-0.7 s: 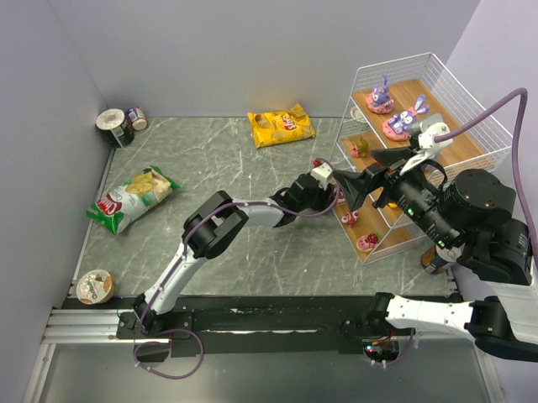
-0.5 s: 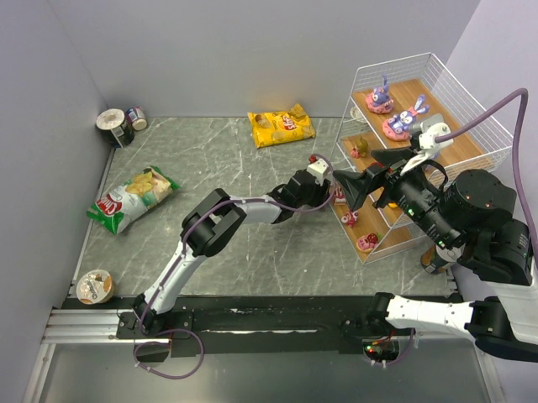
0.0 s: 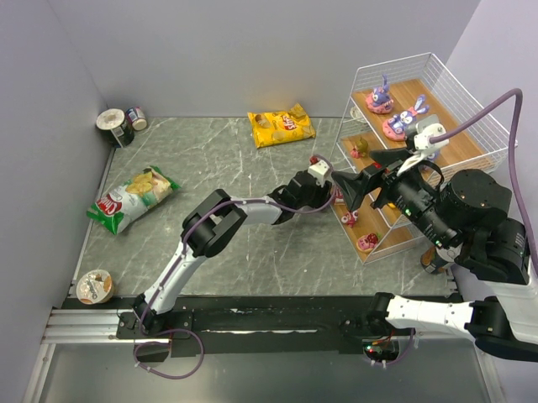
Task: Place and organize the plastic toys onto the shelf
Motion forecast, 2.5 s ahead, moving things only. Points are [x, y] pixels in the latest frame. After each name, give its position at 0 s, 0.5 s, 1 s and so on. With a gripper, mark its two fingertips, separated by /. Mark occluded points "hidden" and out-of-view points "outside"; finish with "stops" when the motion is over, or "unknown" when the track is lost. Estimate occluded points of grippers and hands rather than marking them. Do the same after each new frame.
robot's left gripper: [319, 191]/[331, 198] [327, 197]/[337, 204] [326, 195]/[334, 200] [325, 195]/[333, 199] [313, 198]/[329, 207] [279, 183]/[304, 194]

